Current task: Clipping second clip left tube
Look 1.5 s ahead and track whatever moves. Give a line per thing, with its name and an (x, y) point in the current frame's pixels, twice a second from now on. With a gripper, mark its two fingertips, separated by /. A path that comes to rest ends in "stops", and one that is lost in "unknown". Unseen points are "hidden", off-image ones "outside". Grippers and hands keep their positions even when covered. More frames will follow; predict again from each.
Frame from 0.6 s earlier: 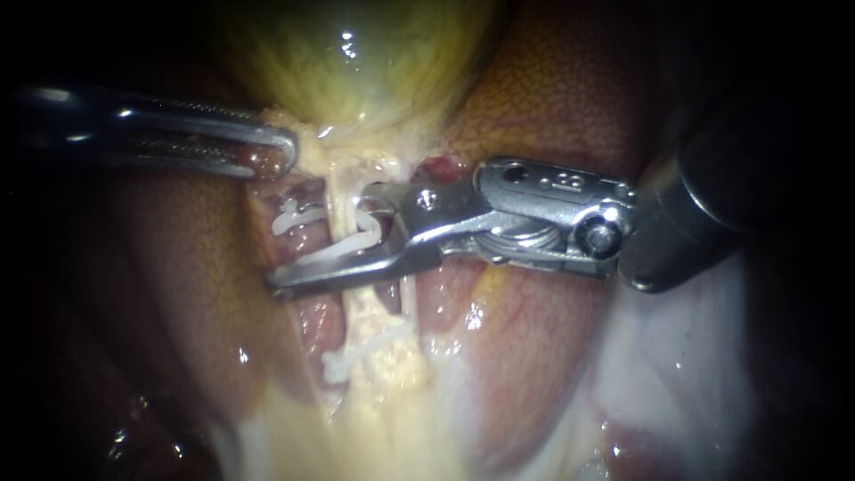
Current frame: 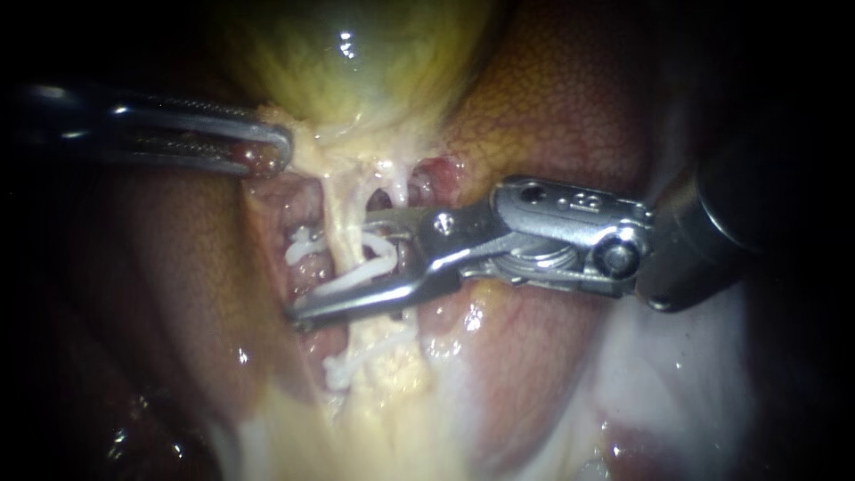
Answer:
white surgical clip: (342, 263) (338, 306) (335, 325) (330, 329)
right gripper: (294, 239)/(290, 319) (287, 282)/(290, 367) (283, 305)/(287, 384) (272, 323)/(275, 361)

